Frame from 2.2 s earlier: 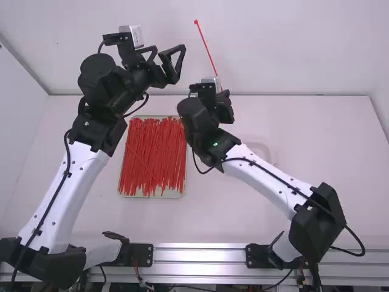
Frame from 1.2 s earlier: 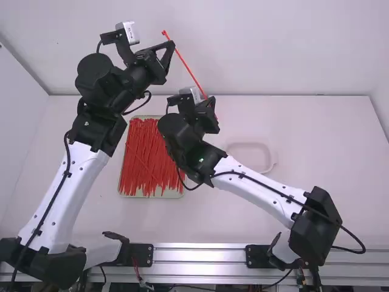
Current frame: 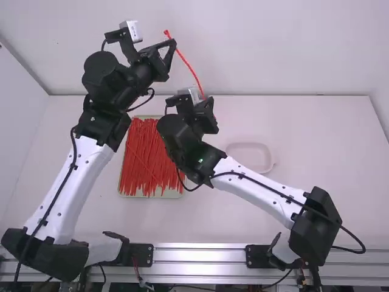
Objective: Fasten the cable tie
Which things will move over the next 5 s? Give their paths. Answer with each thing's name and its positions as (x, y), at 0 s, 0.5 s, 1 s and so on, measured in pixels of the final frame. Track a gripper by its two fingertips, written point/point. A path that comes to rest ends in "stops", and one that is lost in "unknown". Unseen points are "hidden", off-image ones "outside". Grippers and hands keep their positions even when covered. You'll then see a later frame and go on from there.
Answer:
red cable tie: (194, 73) (194, 73) (190, 75) (191, 74) (194, 72) (193, 72) (192, 72) (188, 79) (184, 85) (182, 90) (184, 91)
robot's left gripper: (174, 42)/(174, 42) (175, 41)/(176, 41) (177, 40)/(177, 40) (176, 41)/(178, 40) (175, 38)/(178, 37) (176, 37)/(176, 37) (177, 37)/(177, 37) (163, 40)/(163, 40) (177, 60)/(177, 60) (183, 66)/(183, 66) (185, 68)/(185, 68)
robot's right gripper: (213, 99)/(213, 99) (213, 99)/(213, 99) (212, 99)/(212, 99) (215, 97)/(215, 97) (216, 97)/(216, 97) (216, 97)/(216, 97) (211, 97)/(216, 97) (186, 108)/(210, 102) (199, 107)/(229, 89) (206, 108)/(227, 81) (207, 106)/(214, 78)

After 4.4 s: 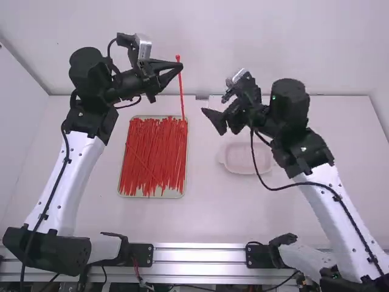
red cable tie: (181, 90) (183, 91) (186, 92) (187, 93) (189, 95) (190, 99) (191, 100) (190, 102) (189, 103) (189, 105) (191, 115)
robot's left gripper: (182, 65)/(182, 65) (184, 67)/(184, 67) (184, 64)/(184, 64) (187, 62)/(187, 62) (190, 70)/(190, 70) (190, 68)/(190, 68) (190, 68)/(190, 68) (191, 69)/(191, 69) (192, 68)/(192, 68) (187, 70)/(187, 70) (192, 79)/(192, 79)
robot's right gripper: (204, 108)/(227, 84) (209, 103)/(220, 74) (193, 118)/(195, 95) (190, 119)/(191, 104) (200, 113)/(201, 98) (193, 119)/(193, 102) (189, 117)/(189, 110) (190, 121)/(190, 103) (208, 124)/(215, 100) (205, 139)/(208, 107) (207, 149)/(200, 118)

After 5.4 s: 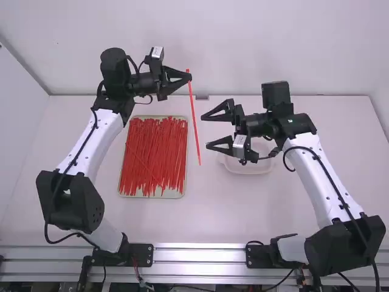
red cable tie: (194, 117) (195, 113) (194, 117) (194, 116) (193, 118) (193, 116) (194, 108) (193, 105) (193, 101) (193, 99) (196, 102)
robot's left gripper: (191, 77)/(191, 77) (191, 72)/(191, 72) (192, 78)/(192, 78) (191, 77)/(191, 77) (192, 79)/(192, 79) (192, 80)/(192, 80) (192, 82)/(192, 82) (192, 85)/(192, 85) stops
robot's right gripper: (207, 145)/(202, 119) (196, 149)/(192, 126) (197, 146)/(195, 131) (195, 148)/(193, 136) (195, 146)/(194, 136) (194, 142)/(194, 142) (197, 134)/(197, 134) (195, 137)/(195, 137) (191, 108)/(191, 108) (193, 102)/(193, 102) (197, 109)/(197, 109)

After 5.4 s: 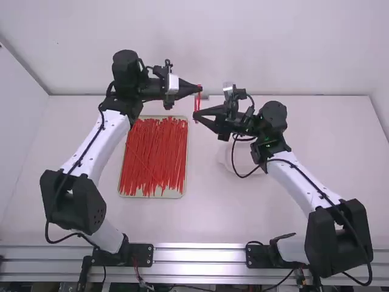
red cable tie: (198, 105) (200, 107) (201, 107) (201, 106) (201, 107) (201, 107) (201, 107) (202, 108) (203, 111) (204, 114) (206, 118)
robot's left gripper: (201, 88)/(201, 88) (204, 92)/(204, 92) (204, 92)/(204, 92) (204, 91)/(204, 91) (204, 91)/(204, 91) (204, 97)/(204, 97) (204, 100)/(204, 100) (206, 104)/(206, 104) (206, 106)/(206, 106) (209, 110)/(209, 110) (210, 112)/(210, 112)
robot's right gripper: (195, 113)/(195, 113) (198, 114)/(198, 114) (199, 112)/(199, 112) (200, 109)/(200, 109) (199, 108)/(199, 108) (200, 106)/(200, 106) (200, 104)/(200, 104) (201, 103)/(201, 103) (202, 108)/(203, 105) (211, 109)/(214, 100) (211, 108)/(214, 99)

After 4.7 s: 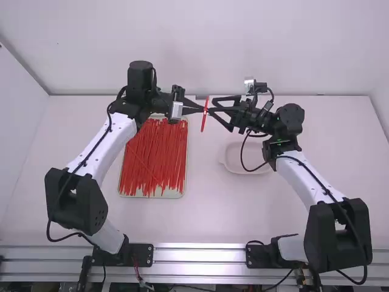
red cable tie: (205, 116) (208, 119) (210, 122) (210, 122) (211, 122) (210, 122) (209, 123) (209, 126) stops
robot's left gripper: (209, 110)/(209, 110) (212, 113)/(212, 113) (215, 116)/(215, 116) (215, 116)/(215, 116) (215, 116)/(215, 116) (214, 115)/(214, 115) (213, 116)/(213, 116) (213, 121)/(213, 121) (214, 124)/(214, 124) (213, 122)/(213, 122) (211, 120)/(211, 120)
robot's right gripper: (210, 108)/(214, 99) (211, 108)/(214, 99) (211, 106)/(213, 101) (207, 108)/(208, 104) (208, 106)/(209, 105) (211, 105)/(211, 104) (211, 106)/(211, 106) (209, 108)/(209, 108) (208, 108)/(208, 108) (212, 106)/(212, 106) (213, 104)/(213, 104)

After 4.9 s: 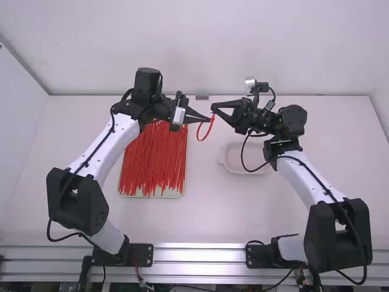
red cable tie: (207, 126) (209, 127) (210, 127) (210, 128) (208, 127) (208, 127) (209, 127) (210, 130) (210, 133) (208, 135) (207, 135)
robot's left gripper: (211, 121)/(211, 121) (213, 121)/(213, 121) (213, 122)/(213, 122) (213, 122)/(213, 122) (215, 121)/(214, 126) (216, 124)/(216, 124) (216, 125)/(216, 125) (215, 132)/(215, 132) (211, 147)/(211, 147) (209, 154)/(209, 154) (209, 151)/(209, 151)
robot's right gripper: (213, 105)/(213, 105) (209, 104)/(209, 104) (209, 104)/(209, 104) (209, 104)/(209, 104) (210, 103)/(210, 103) (209, 104)/(209, 104) (211, 104)/(211, 104) (212, 104)/(212, 104) (214, 104)/(214, 104) (214, 106)/(214, 105) (233, 105)/(241, 94)

